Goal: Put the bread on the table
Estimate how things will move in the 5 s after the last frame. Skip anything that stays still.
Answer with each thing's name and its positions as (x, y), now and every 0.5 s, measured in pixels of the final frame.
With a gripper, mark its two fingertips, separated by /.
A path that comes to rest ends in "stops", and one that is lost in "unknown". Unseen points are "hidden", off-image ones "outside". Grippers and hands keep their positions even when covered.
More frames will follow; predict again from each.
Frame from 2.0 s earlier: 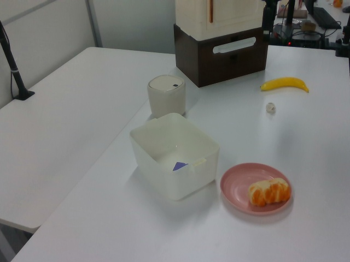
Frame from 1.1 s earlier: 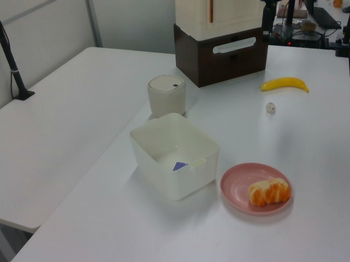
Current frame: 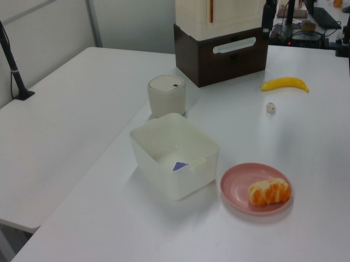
gripper: (269, 31)/(265, 40) (269, 31)/(265, 39) (269, 30)/(265, 39) (263, 37)/(262, 46) (254, 59)/(259, 70) (254, 76)/(263, 90) (260, 96)/(273, 112) (264, 114)/(281, 131) (264, 138)/(281, 157) (266, 157)/(282, 177) (269, 165)/(285, 185)

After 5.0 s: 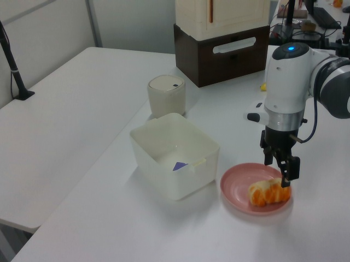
golden bread roll: (270, 192) (270, 192) (269, 192) (266, 191) (264, 188) (256, 170) (251, 143) (238, 115) (240, 78) (247, 60) (248, 66)
gripper: (269, 165)/(285, 186) (268, 171)/(283, 192) (267, 174)/(282, 194) (271, 185)/(275, 190) (272, 186)/(274, 189) (262, 164)/(264, 166) (259, 139)/(261, 141) (247, 114)/(248, 116) (248, 79)/(248, 80) (256, 57)/(256, 58) (256, 61)/(257, 63)

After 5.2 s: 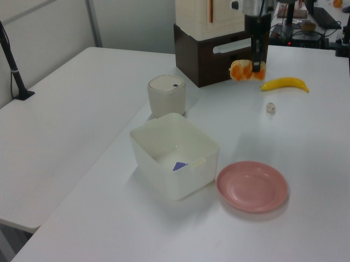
golden bread roll: (248, 70) (242, 91) (239, 102) (241, 107) (244, 114) (249, 123) stops
gripper: (256, 70)/(256, 71) (250, 90)/(251, 92) (247, 102)/(247, 103) (248, 104)/(249, 106) (248, 96)/(250, 110) (248, 96)/(250, 110) (244, 75)/(243, 88) (256, 48)/(251, 59) (270, 30)/(262, 39) (278, 17)/(268, 26) (275, 14)/(265, 22)

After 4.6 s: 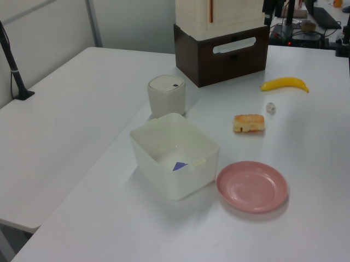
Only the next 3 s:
gripper: (278, 17)/(268, 25) (275, 14)/(265, 23) (266, 22)/(259, 32) stops

